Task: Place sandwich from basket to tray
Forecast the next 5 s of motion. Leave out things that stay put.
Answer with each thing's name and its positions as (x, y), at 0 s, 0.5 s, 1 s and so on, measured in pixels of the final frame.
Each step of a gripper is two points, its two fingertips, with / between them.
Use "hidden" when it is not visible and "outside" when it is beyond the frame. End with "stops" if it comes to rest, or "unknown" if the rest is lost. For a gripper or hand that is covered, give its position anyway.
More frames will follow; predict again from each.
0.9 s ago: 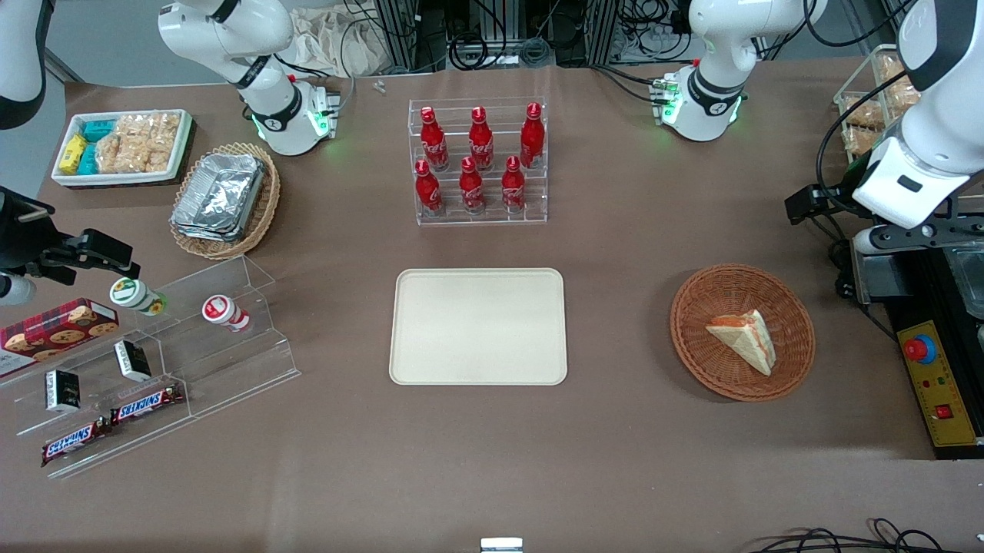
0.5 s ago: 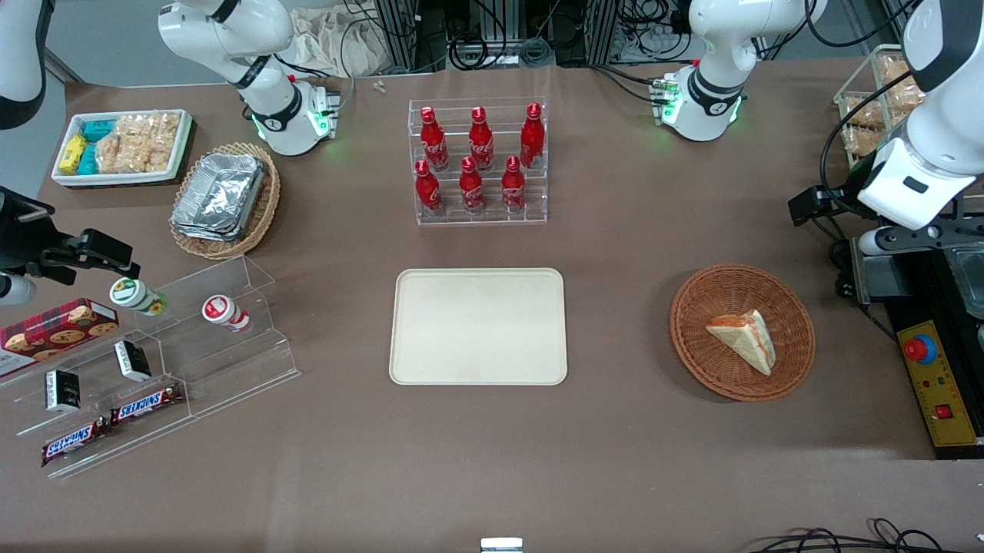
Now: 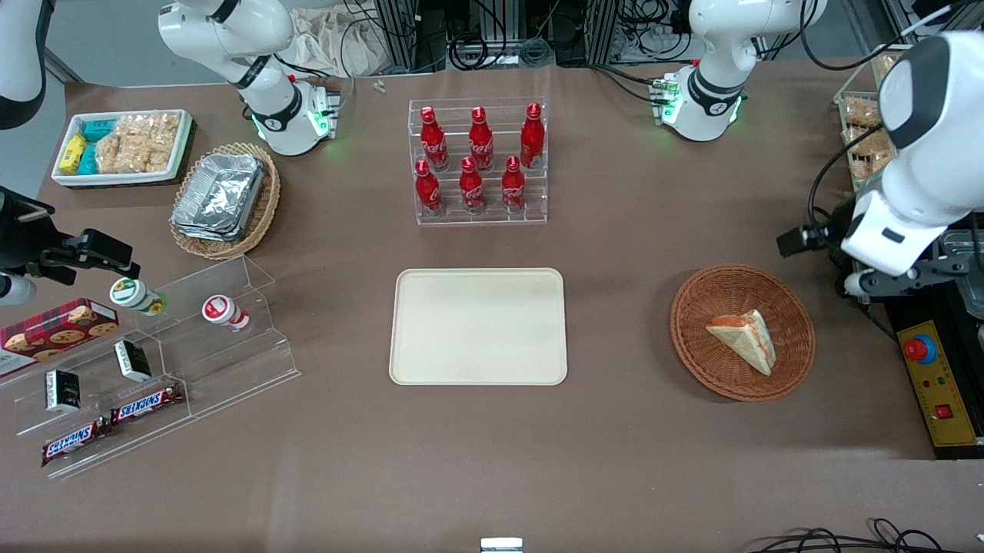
triangular sandwich: (744, 338) (744, 338) (744, 338) (744, 338) (744, 338) (744, 337) (747, 332) (759, 325) (770, 317) (769, 293) (708, 271)
gripper: (786, 259)/(842, 248) (767, 311)/(805, 282) (759, 343)/(786, 308) (753, 351)/(776, 314) (753, 348)/(774, 312) (754, 345)/(774, 310) (754, 339)/(766, 318) (760, 333)/(765, 325) (781, 323)/(785, 316) (787, 294)/(793, 289) (724, 265)/(732, 262)

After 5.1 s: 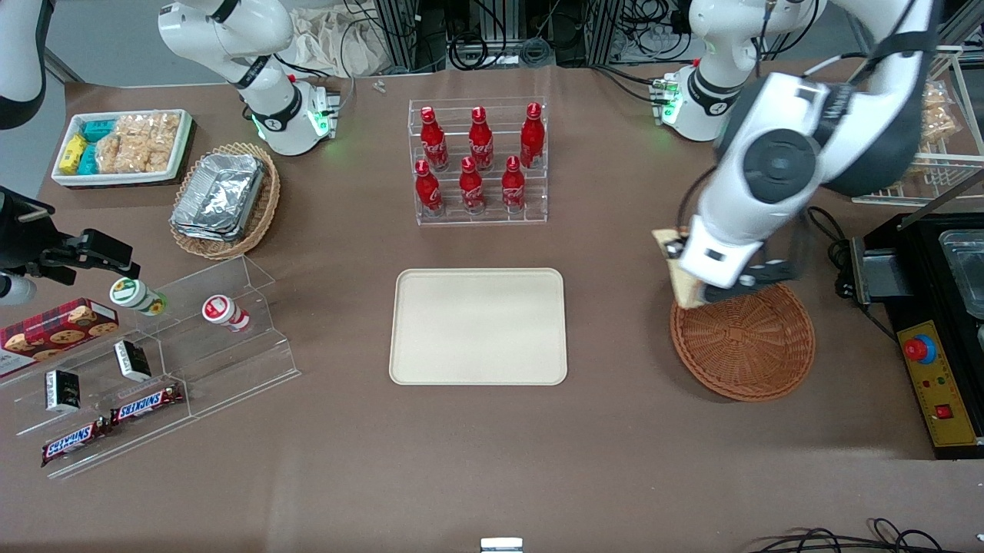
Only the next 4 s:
triangular sandwich: (684, 266) (593, 278) (554, 292) (547, 296) hidden hidden (547, 296) stops
gripper: (692, 257)/(700, 255) (598, 261)/(606, 259) (554, 286)/(561, 286) (545, 292)/(561, 290) (537, 303)/(562, 300) (527, 315)/(567, 309) (551, 321)/(597, 310) (609, 318)/(660, 301) (682, 318)/(735, 302)

